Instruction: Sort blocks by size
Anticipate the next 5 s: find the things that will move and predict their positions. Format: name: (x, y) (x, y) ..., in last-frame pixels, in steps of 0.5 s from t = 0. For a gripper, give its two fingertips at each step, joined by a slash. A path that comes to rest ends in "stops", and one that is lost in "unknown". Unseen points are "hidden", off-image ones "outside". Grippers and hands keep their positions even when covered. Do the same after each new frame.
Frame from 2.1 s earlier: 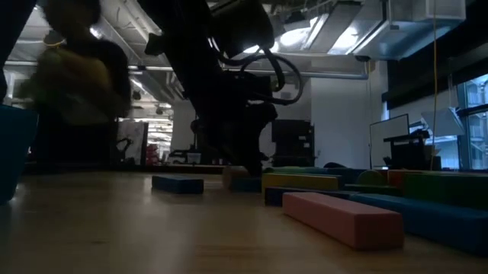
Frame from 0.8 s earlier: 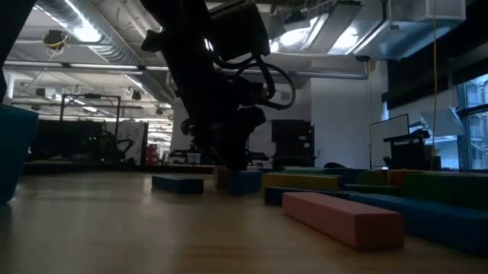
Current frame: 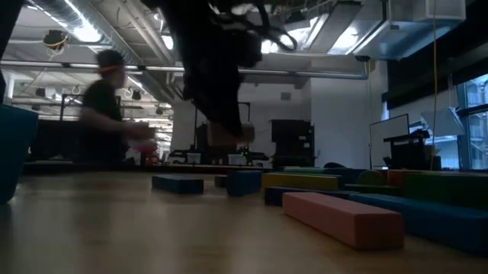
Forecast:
natural wood cylinder: (231, 134) (77, 44) hidden hidden hidden hidden hidden hidden hidden hidden hidden
blue rectangular block: (245, 183) (245, 183) (245, 183) (245, 183) (245, 183) (245, 183) (243, 183) (240, 183) (242, 173) (271, 100) (338, 39)
robot's left gripper: (231, 135)/(236, 134) (93, 62)/(87, 49) outside outside outside outside outside outside outside outside (92, 56)/(89, 48)
robot's right gripper: outside outside (293, 10)/(284, 20) (274, 30)/(269, 39) (253, 51)/(245, 59) (252, 137)/(235, 128) (251, 154)/(231, 144) (247, 177)/(233, 169) (244, 182)/(239, 179) (274, 96)/(268, 98) (347, 22)/(337, 30)

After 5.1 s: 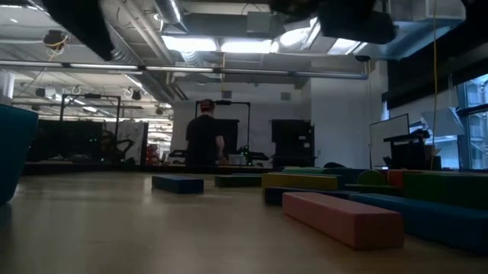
mint green block: (305, 174) (305, 174) (305, 174) (305, 174) (305, 174) (305, 174) (307, 174) (310, 174) (290, 127) (274, 90) hidden
robot's left gripper: (113, 59)/(113, 52) (181, 56)/(186, 47) (201, 58)/(209, 50) (199, 71)/(201, 64) (272, 83)/(276, 75) (299, 137)/(300, 135) (306, 177)/(303, 179) (303, 194)/(301, 198) (304, 188)/(303, 189) (235, 87)/(231, 77) outside
robot's right gripper: (365, 18)/(353, 27) outside outside outside outside outside outside outside outside outside outside

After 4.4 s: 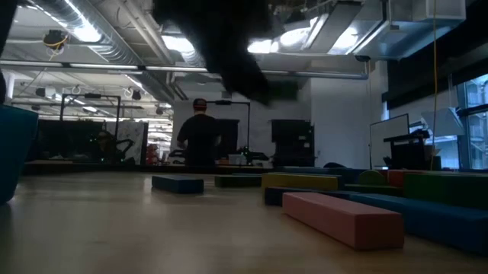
yellow-green block: hidden hidden hidden hidden hidden hidden hidden hidden hidden (415, 114) (286, 6)
robot's left gripper: (268, 103)/(266, 96) (14, 26)/(0, 5) outside outside outside outside outside outside outside outside outside
robot's right gripper: outside outside (457, 33)/(438, 58) (423, 56)/(413, 77) (445, 98)/(430, 113) (473, 141)/(450, 147) outside/(465, 153) outside/(469, 203) outside/(473, 216) (468, 132)/(439, 135) outside

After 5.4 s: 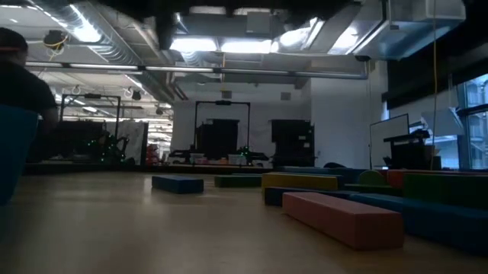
long flat blue block: (178, 184) (178, 184) (178, 184) (178, 184) (178, 184) (178, 184) (178, 184) (178, 184) (178, 184) (166, 184) (174, 185)
robot's left gripper: outside outside outside outside (67, 76)/(54, 59) (172, 76)/(160, 64) (189, 137)/(161, 142) (192, 166)/(172, 170) (190, 170)/(165, 174) (177, 195)/(155, 200) (179, 198)/(166, 200)
robot's right gripper: outside outside outside outside/(112, 11) outside outside outside outside/(413, 20) (456, 29)/(423, 49) (458, 7)/(421, 37) (463, 7)/(424, 37)

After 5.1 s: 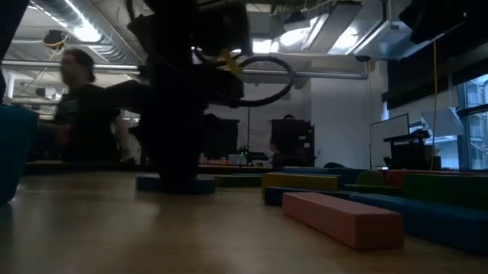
long flat blue block: (175, 185) (324, 84) hidden hidden hidden hidden hidden hidden hidden hidden hidden
robot's left gripper: (189, 192)/(176, 195) (335, 88)/(337, 80) outside outside outside outside outside outside outside outside outside
robot's right gripper: (466, 6)/(425, 36) outside/(425, 3) outside outside outside outside outside outside outside outside outside

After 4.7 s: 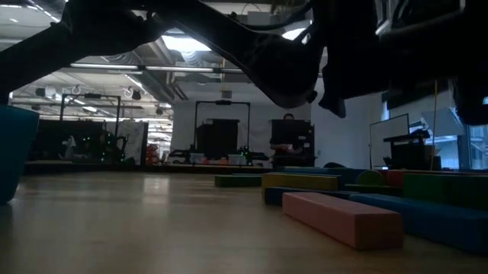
flat green block: (239, 181) (239, 181) (239, 181) (239, 181) (239, 181) (239, 181) (245, 181) (253, 181) (249, 178) stops
robot's left gripper: outside outside outside outside (264, 122)/(268, 118) (234, 164)/(237, 171) (224, 183)/(226, 190) (238, 185)/(239, 189) (243, 161)/(244, 163) (240, 159)/(242, 161) (239, 165)/(246, 167)

